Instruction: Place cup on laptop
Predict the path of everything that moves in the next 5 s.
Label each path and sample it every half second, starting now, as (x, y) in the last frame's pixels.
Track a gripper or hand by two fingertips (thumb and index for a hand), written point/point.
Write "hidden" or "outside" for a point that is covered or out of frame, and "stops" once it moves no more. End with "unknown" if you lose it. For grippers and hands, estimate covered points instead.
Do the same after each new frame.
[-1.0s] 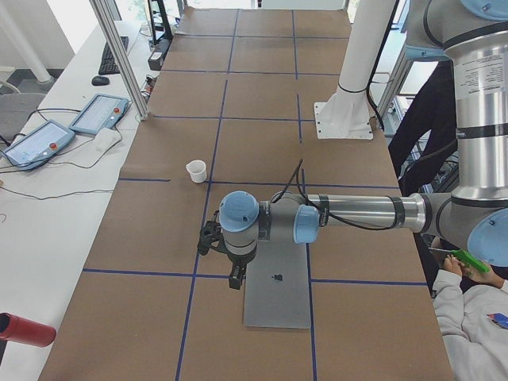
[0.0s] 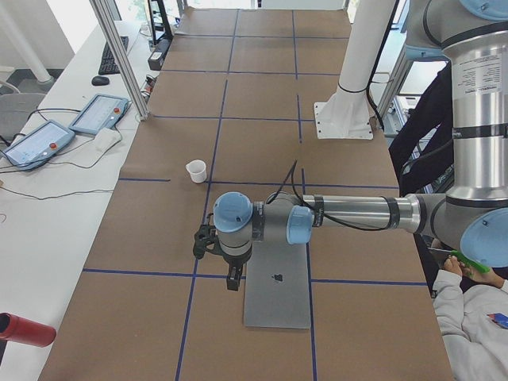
small white cup: (197, 171) (197, 171) (197, 171) (197, 171) (197, 171) (197, 171) (193, 172) (189, 173) (189, 179) (223, 217) (256, 255)
black robot gripper: (233, 290)/(235, 282) (203, 254)/(207, 247) (180, 215)/(186, 212) (161, 174)/(167, 175) (164, 167)/(171, 169) (176, 171)/(182, 174) (176, 173)/(181, 176) (173, 175)/(178, 177) (175, 181)/(179, 183) (207, 221)/(210, 221) (239, 262)/(241, 259)

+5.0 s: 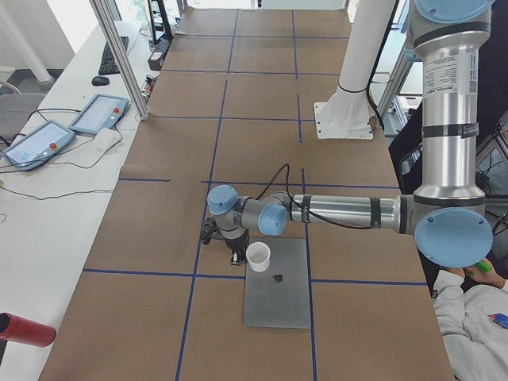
small white cup: (258, 256) (267, 267) (275, 277) stops
black robot gripper: (240, 264)/(242, 260) (249, 276)/(250, 272) (256, 288)/(257, 283) (256, 288)/(257, 282) (256, 288)/(258, 282) (254, 288)/(256, 281) (248, 290)/(250, 283) (242, 292)/(244, 284) (234, 293)/(237, 285) stops
human hand on the left: outside outside (451, 261)/(445, 257) (455, 262)/(449, 258) (458, 264)/(454, 260) (460, 263)/(456, 259) stops

